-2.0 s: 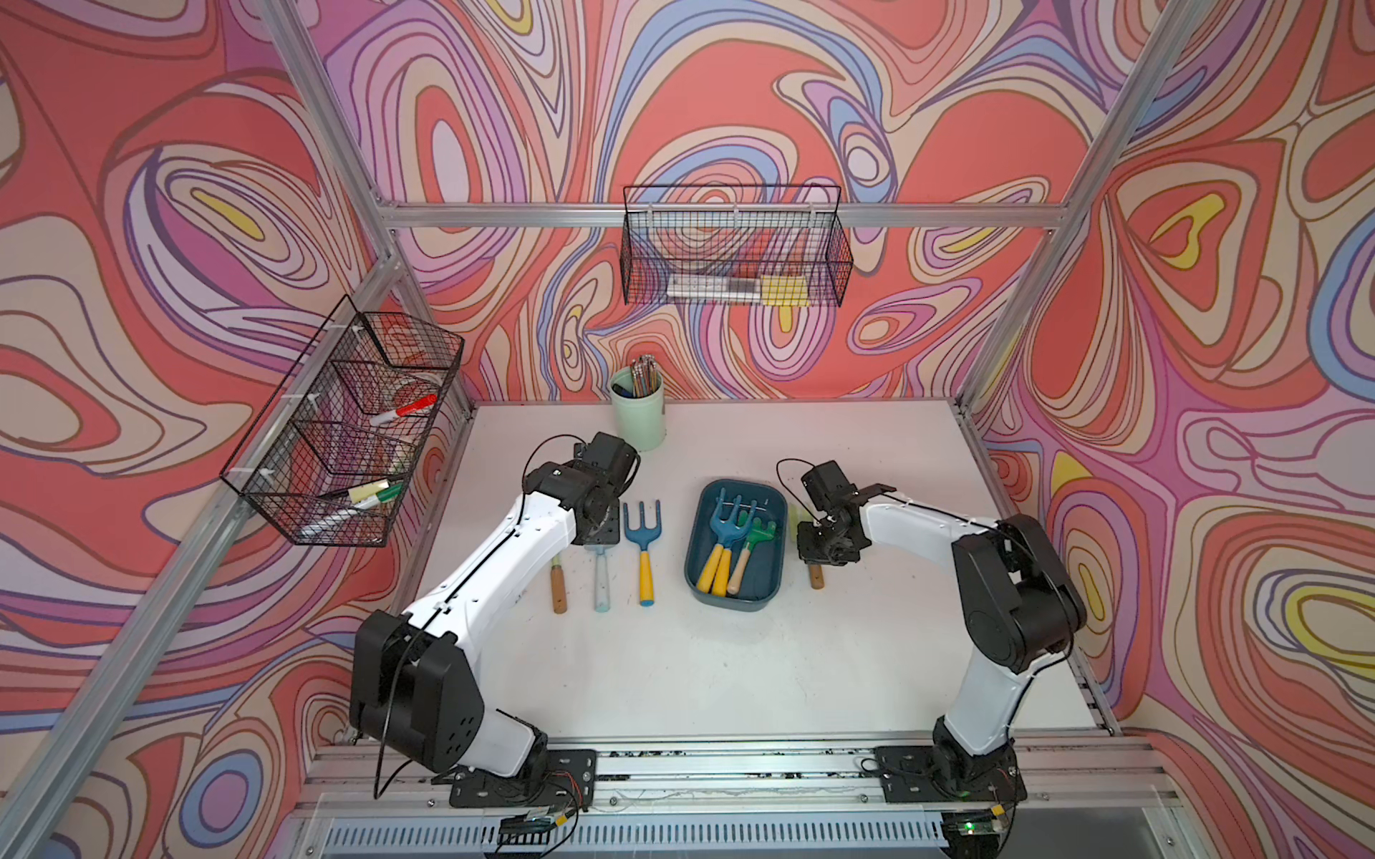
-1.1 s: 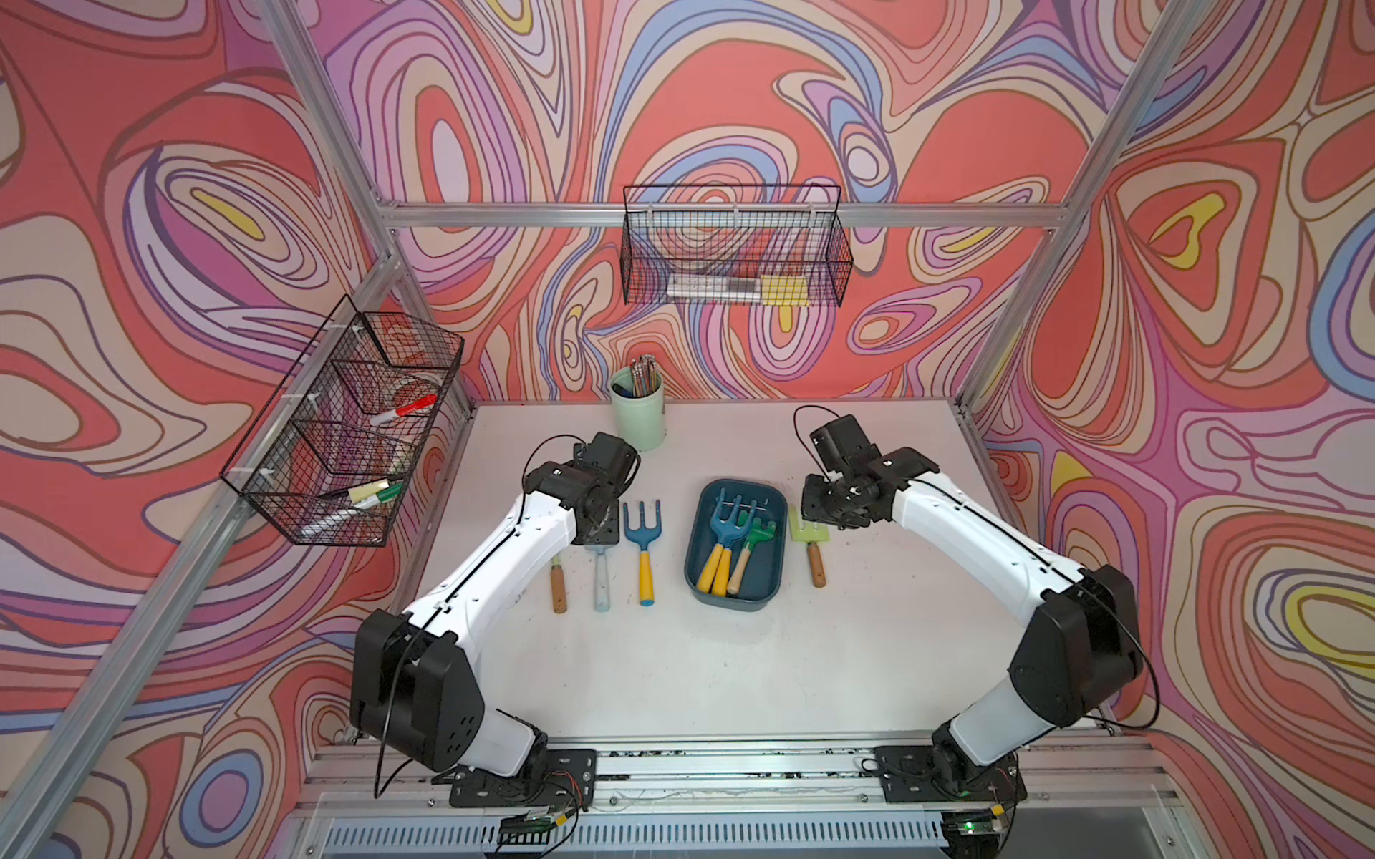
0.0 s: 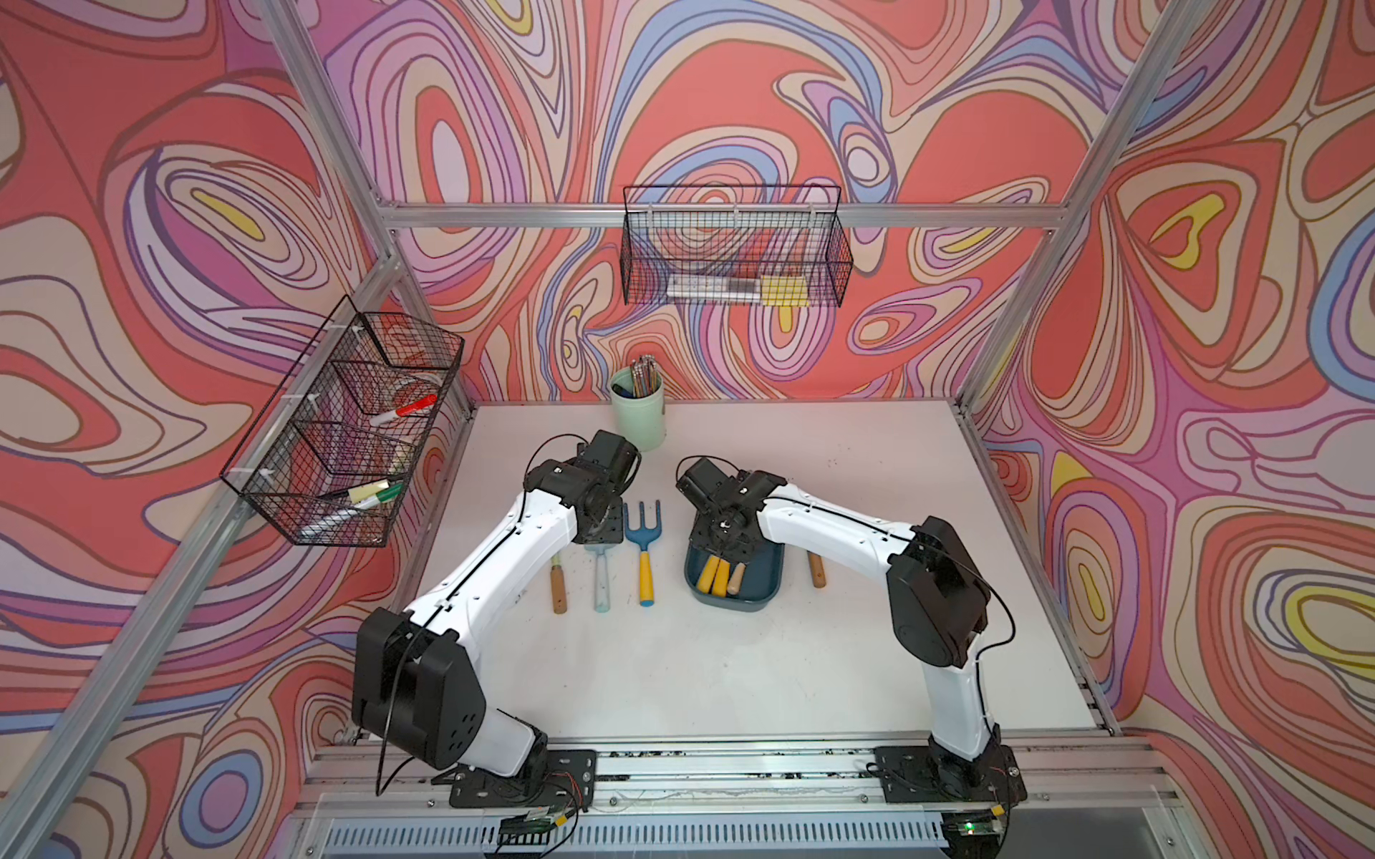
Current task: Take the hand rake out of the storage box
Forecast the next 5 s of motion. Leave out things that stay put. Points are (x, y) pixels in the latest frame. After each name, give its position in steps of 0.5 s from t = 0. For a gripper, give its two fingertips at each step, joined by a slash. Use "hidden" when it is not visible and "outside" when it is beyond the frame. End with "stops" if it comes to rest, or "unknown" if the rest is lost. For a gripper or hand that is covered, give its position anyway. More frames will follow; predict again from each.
blue hand rake with yellow handle: (720, 541) (720, 541) (720, 541) (720, 541) (720, 541) (722, 530) (754, 519) (824, 518) (862, 521) (865, 530) (863, 535)
robot's right gripper: (706, 542)/(724, 550) (705, 553)/(723, 561) (703, 555)/(720, 562) (704, 563)/(720, 569) (708, 563)/(720, 567) (714, 545)/(727, 549) (748, 532)/(761, 533) (826, 539)/(840, 540) (857, 545)/(871, 546) (858, 552)/(871, 552) (856, 568)/(869, 569)

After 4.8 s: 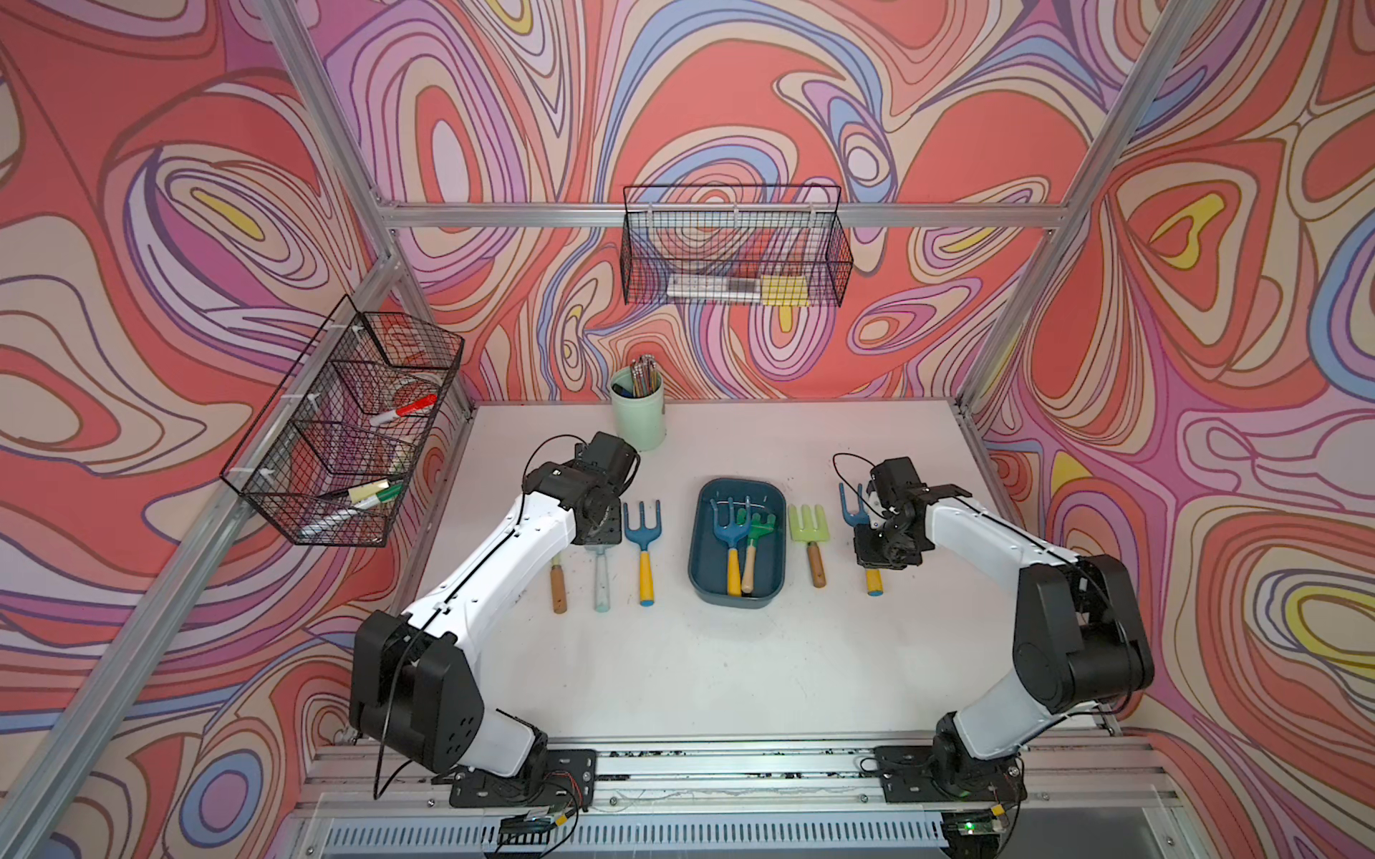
robot's right gripper: (861, 562)/(873, 562) (858, 570)/(870, 571) (856, 567)/(868, 568) (854, 569)/(866, 569) (854, 568)/(866, 569) (853, 570)/(870, 571) (857, 542)/(877, 544) (813, 500)/(835, 501) (735, 540)/(758, 539) (723, 551)/(745, 551) (723, 560)/(742, 559)

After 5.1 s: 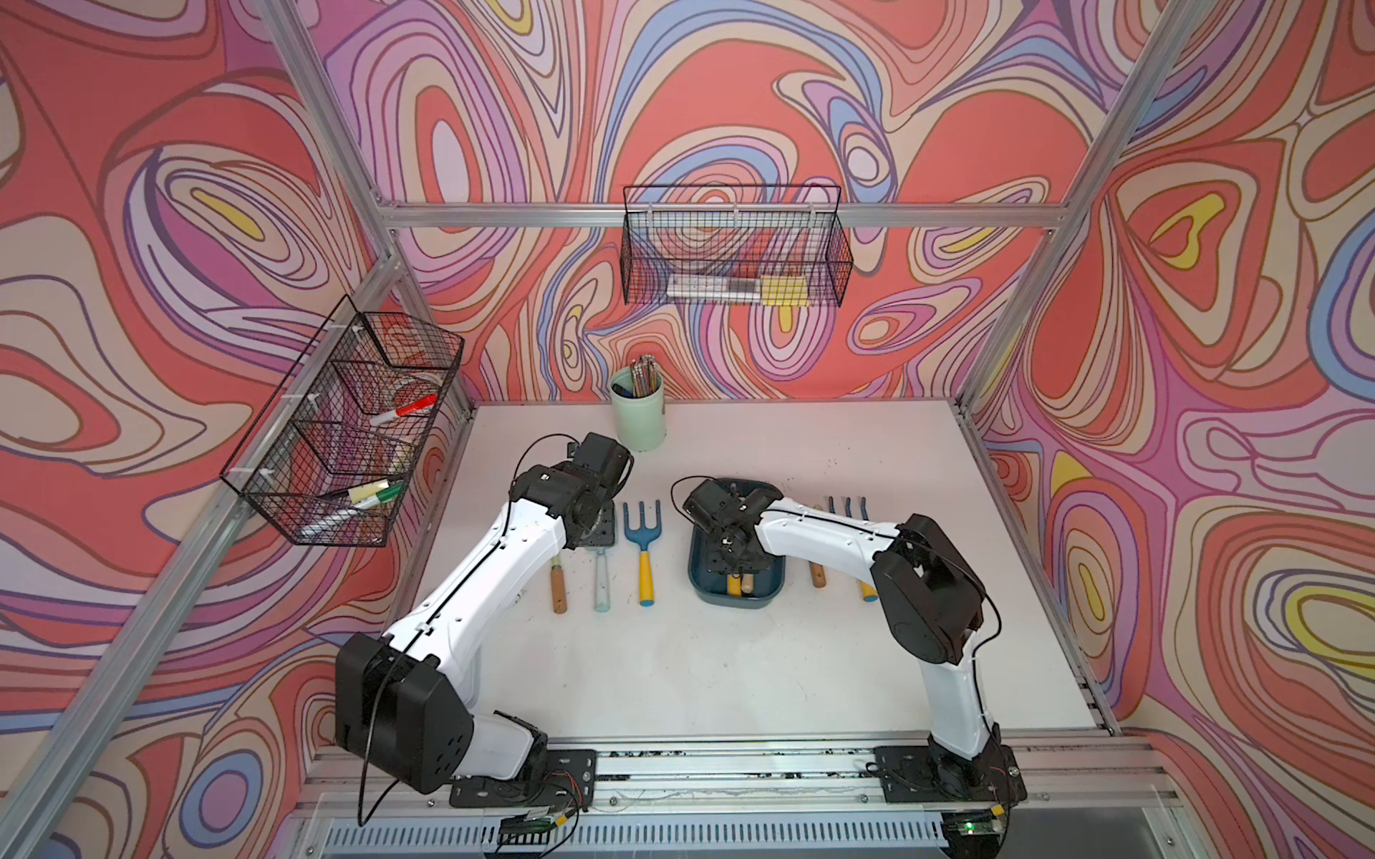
blue hand rake with yellow handle: (733, 545) (731, 544) (732, 542) (758, 528) (825, 522) (893, 516) (901, 523) (905, 531) (907, 543) stops
robot's left gripper: (557, 530)/(596, 529) (557, 530)/(596, 529) (556, 529)/(595, 528) (557, 530)/(596, 529) (573, 530)/(612, 528) (598, 521)/(637, 521) (600, 514)/(639, 515) (597, 510)/(637, 512) stops
robot's right gripper: (723, 563)/(742, 562) (723, 565)/(737, 565) (725, 563)/(737, 563) (727, 536)/(739, 536) (817, 502)/(830, 504) (894, 533)/(907, 535) (901, 539)/(914, 539) (903, 550)/(916, 551) (906, 562)/(918, 563) stops

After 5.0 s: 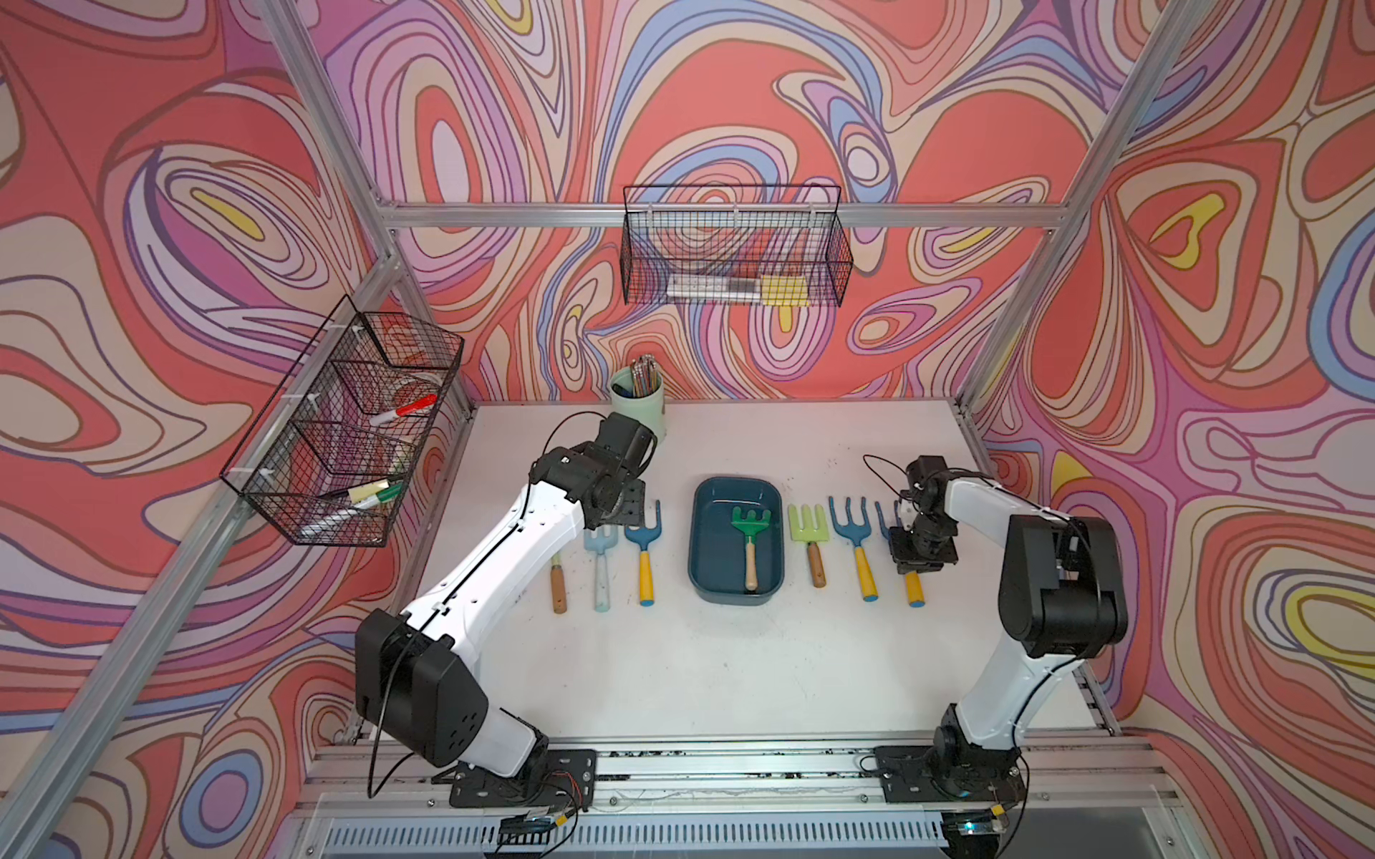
green hand rake with wooden handle: (750, 543) (750, 543) (750, 543) (751, 540) (752, 535) (753, 530) (764, 520) (782, 506) (792, 497) (797, 493) (808, 481)
robot's left gripper: (589, 505)/(629, 507) (590, 505)/(631, 507) (663, 510)/(701, 514) (732, 552)/(762, 553) (739, 571)/(757, 572) (748, 561)/(757, 562) (767, 526)/(777, 526) (778, 528)/(787, 528) (786, 524)/(795, 523) (785, 524)/(796, 523) (764, 521)/(796, 520)
robot's right gripper: (902, 571)/(914, 572) (899, 571)/(920, 572) (901, 510)/(925, 514) (862, 486)/(886, 491) (844, 487)/(868, 491) (839, 496)/(862, 500) (812, 493)/(831, 501) (786, 485)/(803, 493) (778, 487)/(791, 494) (780, 488)/(787, 492) (799, 475)/(807, 479)

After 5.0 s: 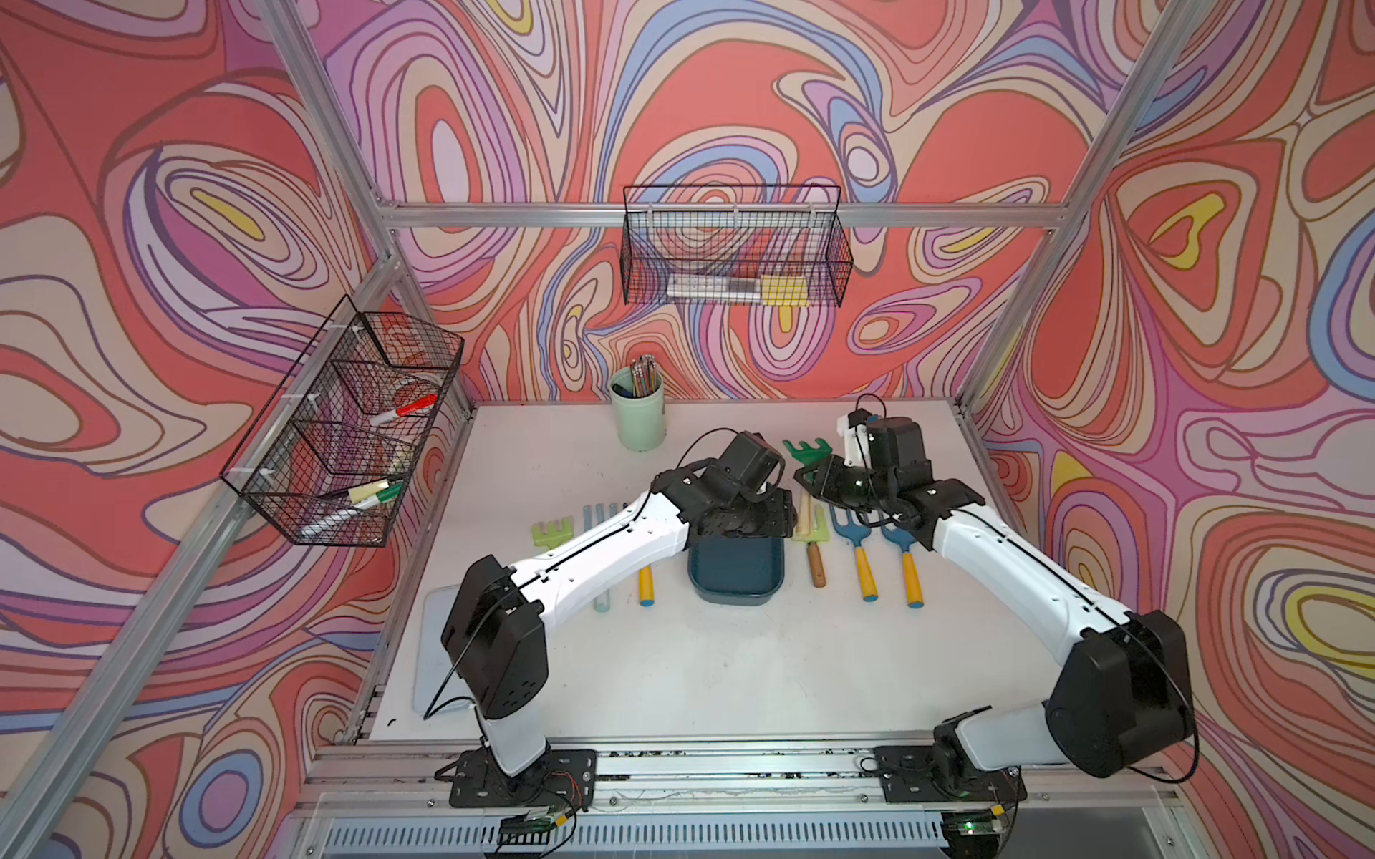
green hand rake with wooden handle: (808, 481) (896, 496) (950, 528) (948, 536) (947, 543) stops
robot's left gripper: (764, 521)/(796, 520) (698, 520)/(730, 516) (681, 519)/(713, 516) (680, 520)/(712, 516) (678, 520)/(709, 515) (675, 518)/(706, 513) (671, 523)/(702, 518) stops
robot's right gripper: (799, 475)/(807, 479) (909, 482)/(920, 486) (946, 528)/(957, 532) (948, 545)/(959, 549) (938, 545)/(949, 549) stops

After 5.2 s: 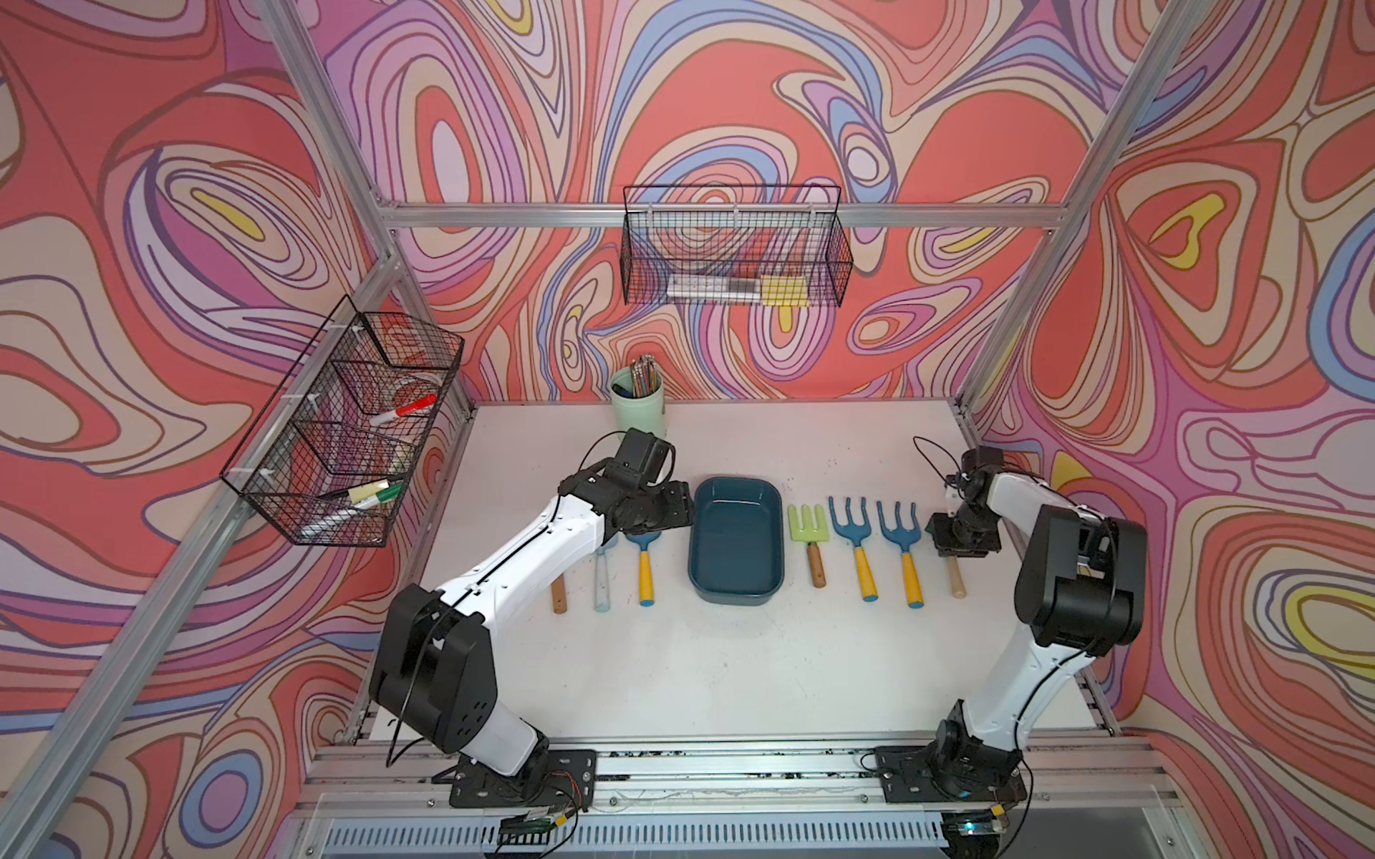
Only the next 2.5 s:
robot's left gripper: (663, 516)/(694, 510) (655, 513)/(687, 509) (601, 492)/(635, 487) (533, 502)/(588, 490) (512, 512)/(567, 503) (532, 519)/(583, 519)
robot's right gripper: (941, 553)/(958, 555) (940, 518)/(963, 521) (862, 465)/(911, 470) (871, 486)/(922, 490) (865, 504)/(915, 508) (866, 497)/(915, 500)

